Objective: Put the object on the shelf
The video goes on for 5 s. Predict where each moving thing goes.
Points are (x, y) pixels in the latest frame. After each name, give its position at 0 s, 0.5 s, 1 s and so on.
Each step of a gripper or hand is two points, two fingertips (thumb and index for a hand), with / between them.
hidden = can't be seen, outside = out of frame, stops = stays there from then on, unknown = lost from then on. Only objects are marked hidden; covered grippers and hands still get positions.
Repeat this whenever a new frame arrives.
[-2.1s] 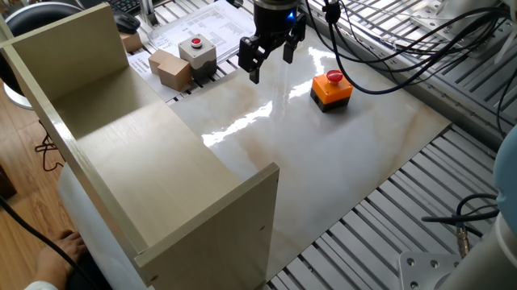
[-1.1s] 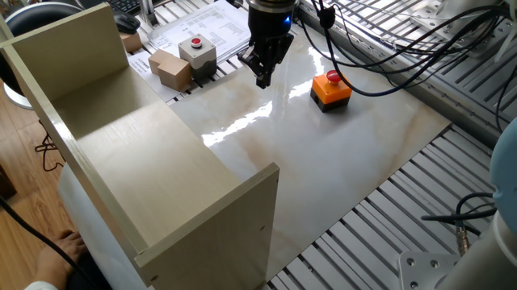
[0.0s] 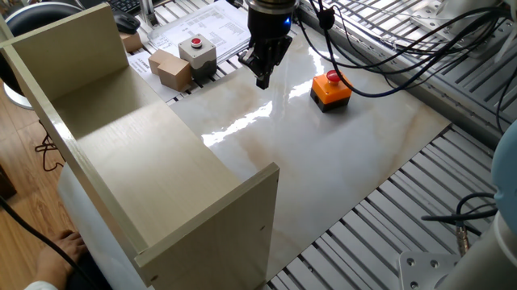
gripper: (261, 86)/(262, 86) (258, 88)/(265, 84) (259, 88)/(271, 80) (261, 86)/(271, 79) (260, 86)/(271, 78) (253, 86)/(270, 67) (280, 92)/(289, 70) (286, 95)/(293, 75) (298, 89)/(302, 65) (310, 87)/(310, 64) (323, 84)/(318, 59)

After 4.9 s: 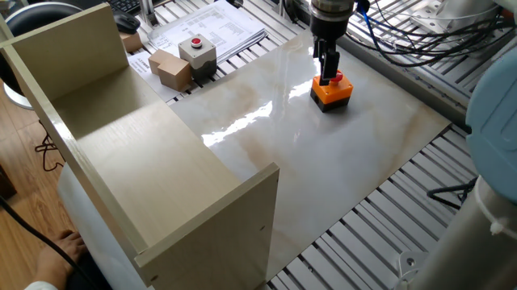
gripper: (323, 84)/(318, 59) (326, 83)/(320, 57) (333, 83)/(324, 58) (335, 89)/(327, 64) (336, 94)/(326, 70) (341, 91)/(329, 67) (342, 92)/(331, 69) (342, 93)/(331, 69) (339, 96)/(328, 72) (336, 98)/(326, 74) (328, 91)/(327, 89)

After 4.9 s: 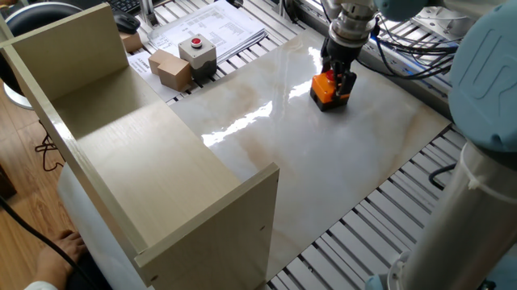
orange box with red push button: (330, 90) (335, 86) (334, 76) (333, 66) (332, 59) (329, 52) (333, 52) (346, 50) (339, 47) (323, 49) (290, 51)
human hand: (68, 231)/(80, 234) (68, 231)/(80, 234) (68, 231)/(80, 234) (68, 231)/(80, 234) (67, 232)/(80, 234) (64, 233)/(79, 235) (42, 248)/(63, 245) (27, 262)/(53, 255) (30, 262)/(57, 255) (41, 257)/(66, 251) (44, 256)/(69, 250)
gripper: (331, 94)/(327, 85) (331, 88)/(330, 88) (338, 75)/(338, 75) (330, 66)/(330, 66) (330, 56)/(330, 55) (325, 51)/(325, 51) (325, 50)/(325, 50) (341, 52)/(341, 51) (334, 47)/(334, 46) (323, 49)/(323, 48) (282, 50)/(282, 50)

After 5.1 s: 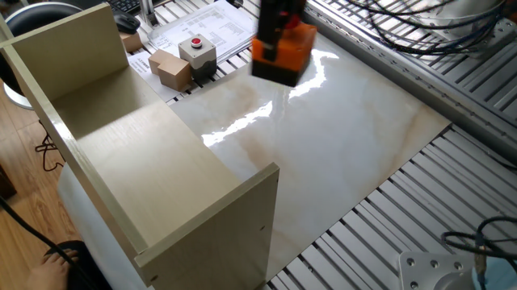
orange box with red push button: (283, 51) (254, 58) (222, 77) (189, 96) (177, 104) (165, 112) (164, 115) (164, 118) (163, 119) stops
gripper: (279, 50)/(280, 50) (247, 59)/(248, 59) (215, 74)/(215, 73) (190, 92)/(190, 91) (172, 105)/(173, 105) (162, 110)/(163, 109) (161, 111)/(162, 110) (154, 119)/(167, 111) (143, 124)/(176, 103) (140, 125)/(174, 104) (138, 126)/(176, 102)

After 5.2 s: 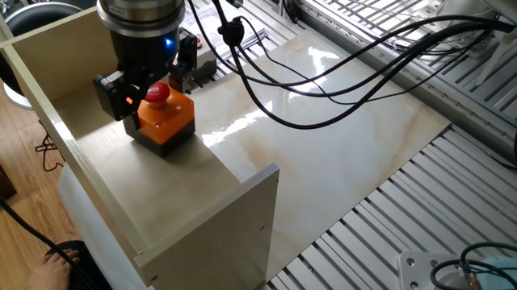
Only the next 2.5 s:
gripper: (137, 126)/(176, 100) (138, 125)/(178, 95) (133, 118)/(178, 87) (158, 102)/(162, 99) (181, 89)/(182, 88) (220, 80)/(221, 79)

